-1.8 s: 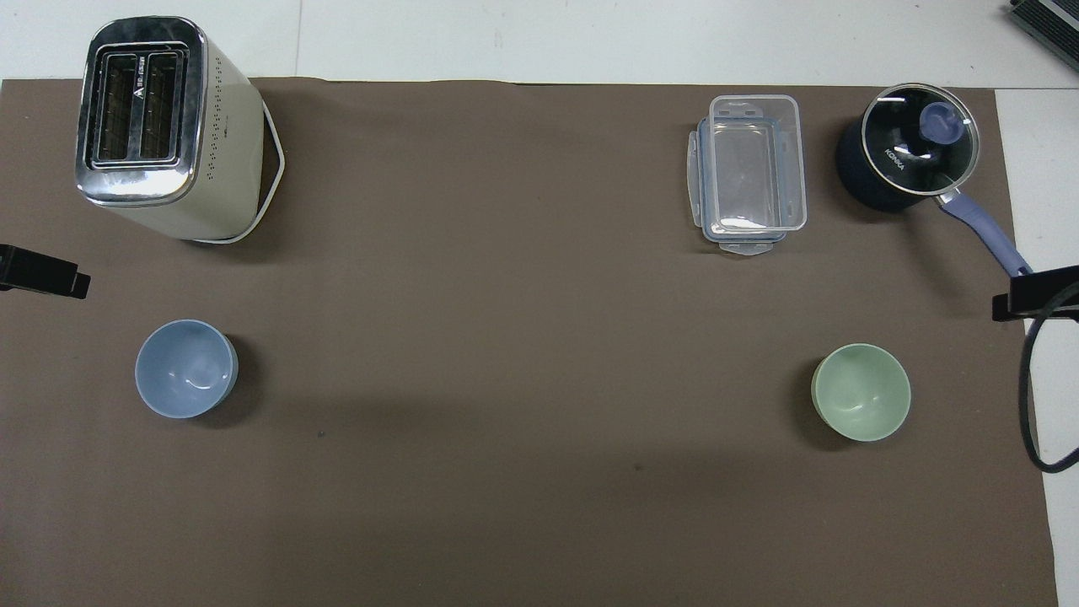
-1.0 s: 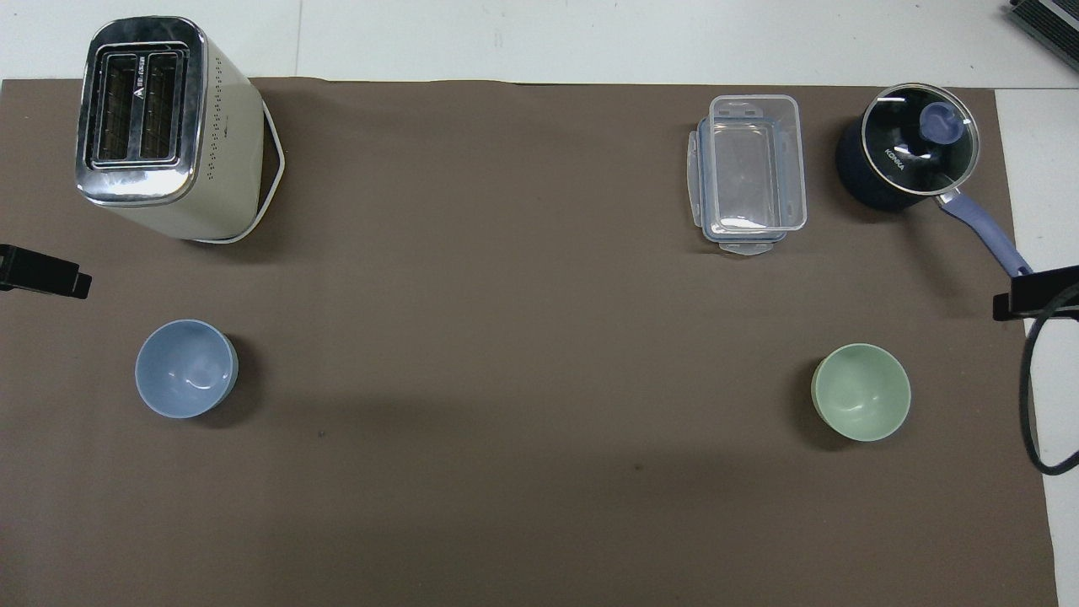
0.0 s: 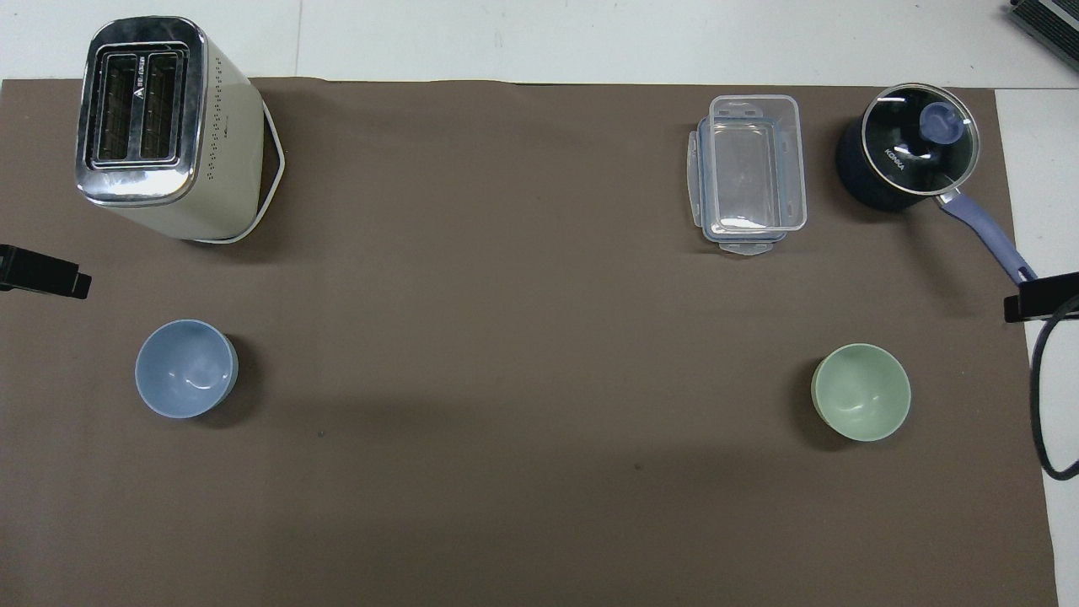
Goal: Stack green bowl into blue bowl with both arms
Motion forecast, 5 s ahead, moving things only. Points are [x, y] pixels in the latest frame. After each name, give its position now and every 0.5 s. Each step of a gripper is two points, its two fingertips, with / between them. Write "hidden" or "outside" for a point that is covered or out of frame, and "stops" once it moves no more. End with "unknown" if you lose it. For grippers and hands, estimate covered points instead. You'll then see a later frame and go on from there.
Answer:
robot's left gripper: [75, 284]/outside [75, 284]/outside [75, 284]/outside [75, 284]/outside [74, 282]/outside [57, 282]/outside [49, 332]/outside [94, 353]/[33, 335] [146, 368]/[93, 357] [163, 366]/[130, 361] [153, 366]/[151, 365]

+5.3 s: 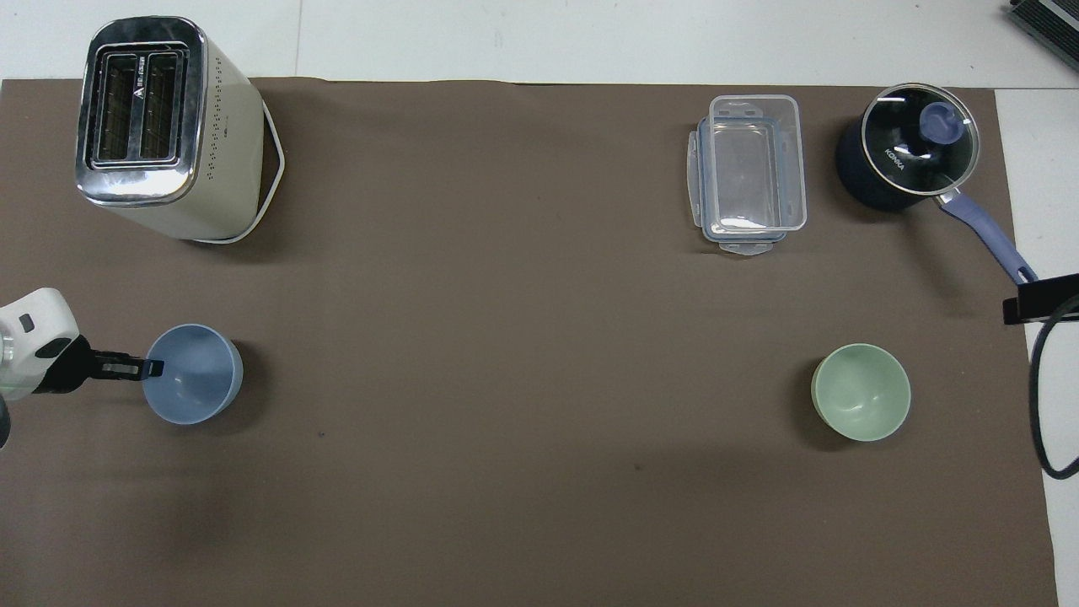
blue bowl: [192, 374] [233, 365] [366, 356] [489, 380] [516, 393] stops
green bowl: [861, 393] [861, 393] [861, 393] [861, 393] [861, 393] [861, 393] [861, 393] [861, 393] [865, 382] [876, 368] [890, 357]
robot's left gripper: [154, 365]/[152, 365] [193, 354]/[191, 354] [326, 349]/[323, 349] [454, 375]/[451, 375] [478, 387]/[470, 388] [487, 367]/[429, 370] [316, 322]/[247, 313] [127, 281]/[38, 259] [88, 282]/outside [74, 288]/outside [67, 311]/outside
robot's right gripper: outside/[1014, 311] outside/[1014, 312] outside/[1018, 315] outside/[996, 318] [1026, 324]/[948, 326] [968, 341]/[902, 346] [945, 365]/[885, 373] [923, 372]/[873, 381] [896, 376]/[893, 377] [925, 350]/[922, 350] [944, 343]/[941, 344]

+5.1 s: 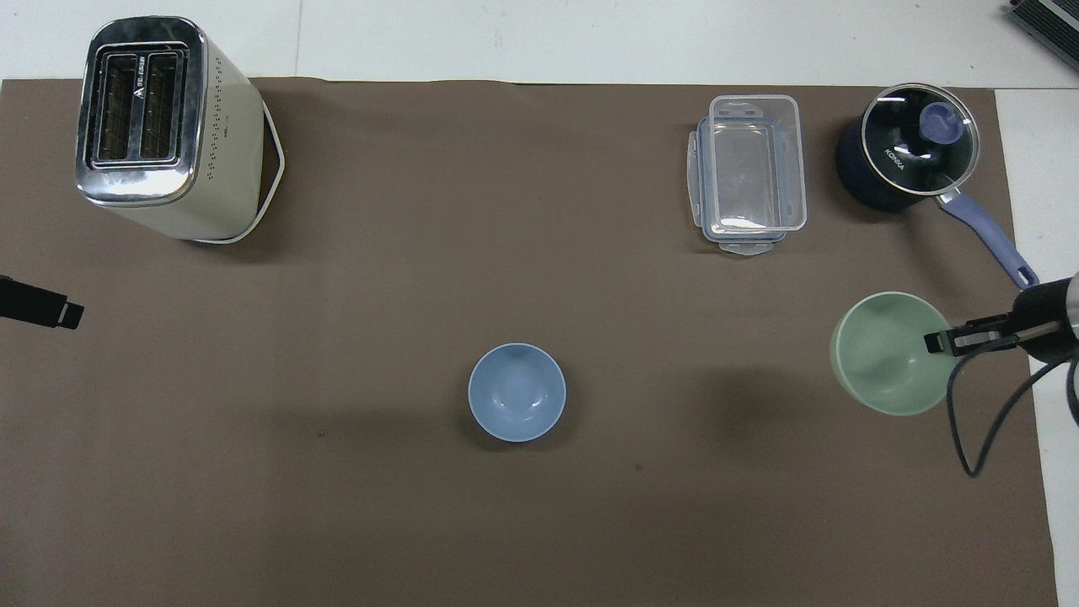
green bowl: [894, 354] [779, 353] [655, 364] [541, 378] [524, 382] [516, 389] [511, 397] [511, 400] [512, 397] stops
robot's right gripper: [933, 341]/[930, 342] [829, 345]/[825, 346] [699, 361]/[695, 361] [594, 381]/[590, 381] [577, 385]/[573, 385] [571, 392]/[568, 392] [560, 396]/[556, 396] [561, 399]/[558, 400] [560, 395]/[557, 395] [562, 390]/[558, 390] [572, 387]/[556, 388]

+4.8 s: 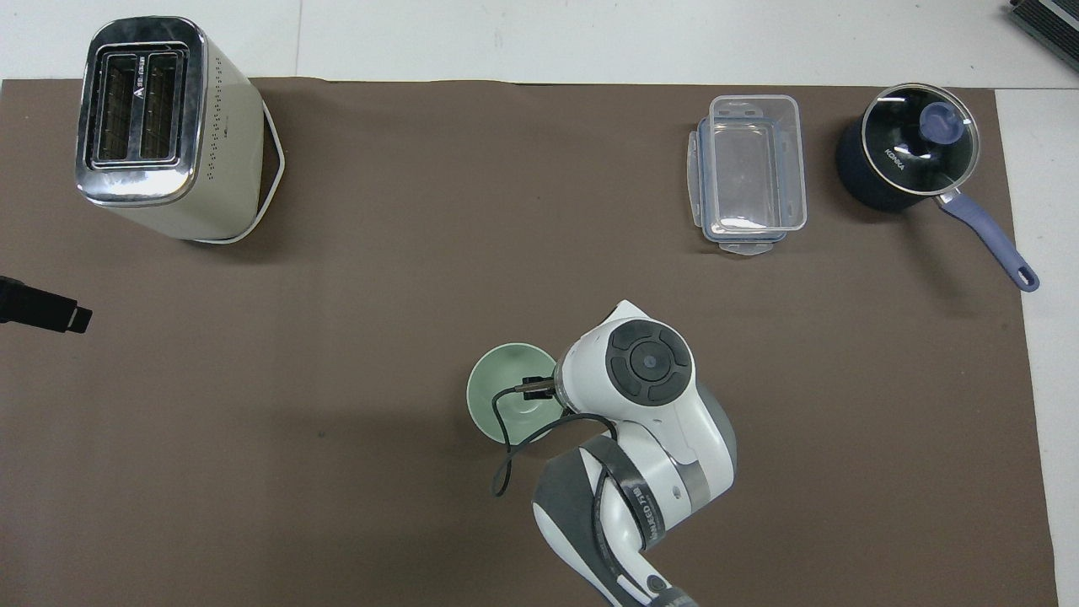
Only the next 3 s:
robot's right gripper: [565, 389]/[559, 389] [586, 379]/[539, 383] [679, 329]/[613, 324] [815, 310]/[741, 292] [957, 295]/[871, 276] [1065, 300]/[962, 287] outside/[981, 304]

